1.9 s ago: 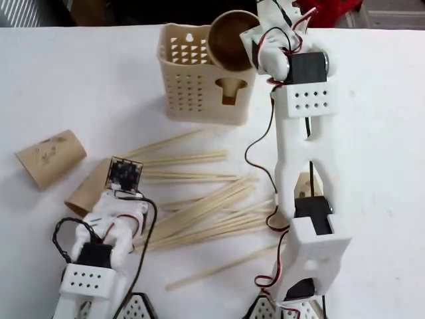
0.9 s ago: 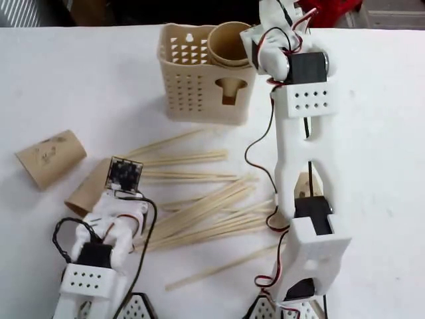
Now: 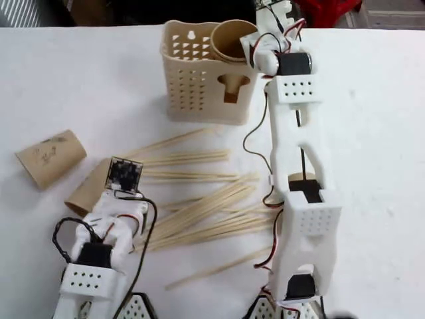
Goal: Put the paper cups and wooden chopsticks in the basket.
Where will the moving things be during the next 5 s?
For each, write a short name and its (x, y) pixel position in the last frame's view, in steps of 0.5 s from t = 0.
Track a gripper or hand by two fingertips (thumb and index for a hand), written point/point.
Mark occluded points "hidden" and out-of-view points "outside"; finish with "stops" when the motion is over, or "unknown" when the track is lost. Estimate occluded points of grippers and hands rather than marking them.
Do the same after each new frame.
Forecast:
brown paper cup: (303, 206) (303, 206) (303, 206) (303, 206) (303, 207) (303, 210) (304, 217) (311, 222) (313, 223) (313, 223) (317, 222)
right gripper: (251, 56)/(267, 53) (285, 83)/(302, 81) (307, 114)/(325, 112) (304, 150)/(323, 147) (292, 183)/(311, 179) (289, 195)/(307, 189) (291, 198)/(310, 194) (307, 193)/(325, 192) (307, 193)/(324, 192) (292, 202)/(311, 197) (290, 241)/(309, 228)

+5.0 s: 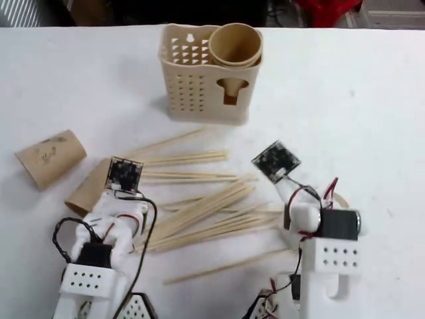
brown paper cup: (317, 222) hidden (337, 219) (351, 215) (369, 176) (295, 95) (237, 67) (215, 64) (227, 51) (239, 50) (248, 53)
right gripper: (290, 241)/(309, 228) (299, 242)/(309, 233) (324, 230)/(333, 225) (358, 214)/(367, 212) (382, 175)/(390, 174) (310, 104)/(321, 103) (254, 76)/(264, 74) (232, 73)/(243, 70) (245, 64)/(255, 62) (256, 64)/(266, 62) (265, 66)/(275, 65)

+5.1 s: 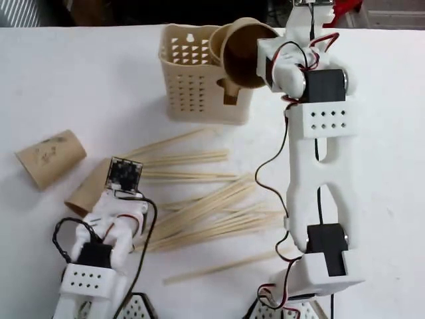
beige plastic basket: (209, 75) (209, 75) (209, 75) (209, 75) (209, 75) (209, 75) (209, 75) (209, 81) (210, 88) (211, 82) (211, 79)
brown paper cup: (234, 56) (234, 56) (234, 56) (234, 56) (234, 56) (234, 56) (234, 56) (235, 68) (237, 85) (238, 75) (237, 69)
brown paper cup: (250, 53) (242, 52) (236, 49) (235, 39) (234, 38) (234, 45) (235, 53) (235, 66) (238, 83) (238, 73) (238, 67)
right gripper: (267, 66)/(276, 65) (257, 66)/(267, 64) (249, 63)/(259, 61) (247, 52)/(258, 50) (246, 45)/(263, 42) (249, 47)/(267, 46) (248, 54)/(265, 53) (249, 69)/(265, 67) (254, 88)/(269, 84) (249, 82)/(267, 79) (247, 76)/(264, 74)
human hand: outside outside outside outside outside (284, 316)/(280, 306) outside outside outside (258, 317)/(263, 305) outside

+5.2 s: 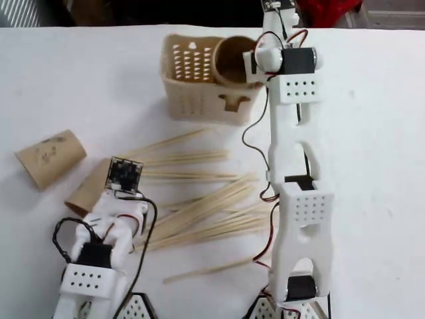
beige plastic basket: (212, 80) (218, 116) (223, 124) (275, 130) stops
brown paper cup: (238, 70) (248, 118) (250, 120) (304, 117) stops
brown paper cup: (238, 68) (249, 118) (252, 120) (305, 114) stops
brown paper cup: (97, 189) (97, 189) (97, 188) (97, 188) (97, 188) (97, 188) (97, 188) (84, 184) (79, 181) (83, 181) (87, 175)
wooden chopstick: (158, 144) (159, 146) (161, 156) (161, 160) stops
left gripper: (120, 203)/(129, 205) (120, 203)/(129, 205) (120, 203)/(129, 205) (120, 203)/(129, 205) (120, 203)/(129, 205) (120, 203)/(129, 205) (120, 203)/(129, 205) (98, 193)/(109, 196) (70, 194)/(85, 196) (62, 200)/(87, 199) (67, 188)/(98, 185)
right gripper: (248, 76)/(266, 74) (258, 118)/(275, 115) (269, 127)/(285, 124) (317, 124)/(333, 124) (319, 120)/(337, 122) (321, 116)/(341, 119) (304, 175)/(323, 173) (305, 212)/(319, 209) (307, 235)/(317, 232) stops

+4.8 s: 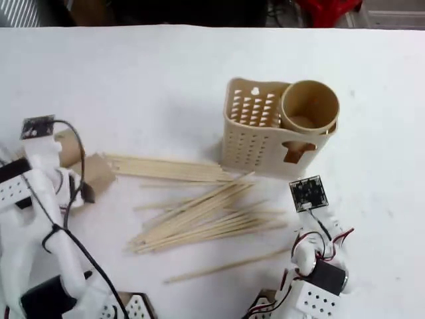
brown paper cup: (84, 181) (93, 165) (102, 145) (98, 126) (197, 91) (279, 67) (295, 88) (308, 105) (309, 107) stops
printed brown paper cup: (50, 158) (50, 158) (50, 158) (50, 158) (50, 158) (50, 158) (50, 158) (50, 158) (50, 158) (54, 155) (73, 141)
left gripper: (61, 201)/(92, 199) (77, 168)/(106, 164) (104, 145)/(127, 147) (113, 130)/(122, 132) (205, 102)/(213, 106) (282, 82)/(289, 88) (294, 98)/(302, 105) (273, 115)/(282, 121) (121, 136)/(130, 132) (6, 150)/(15, 139) (37, 133)/(53, 125)

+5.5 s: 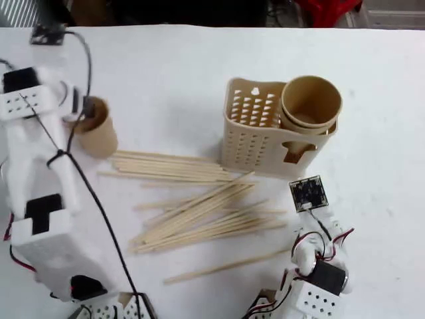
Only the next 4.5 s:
printed brown paper cup: (92, 127) (93, 127) (93, 128) (122, 101) (151, 73) (288, 89) (327, 103) (323, 102) (311, 104) (311, 105)
left gripper: (68, 117)/(91, 112) (70, 119)/(87, 115) (72, 120)/(82, 118) (100, 99)/(111, 98) (129, 77)/(139, 78) (259, 89)/(267, 94) (296, 99)/(305, 105) (292, 97)/(302, 104) (254, 82)/(273, 94) (218, 104)/(232, 111)

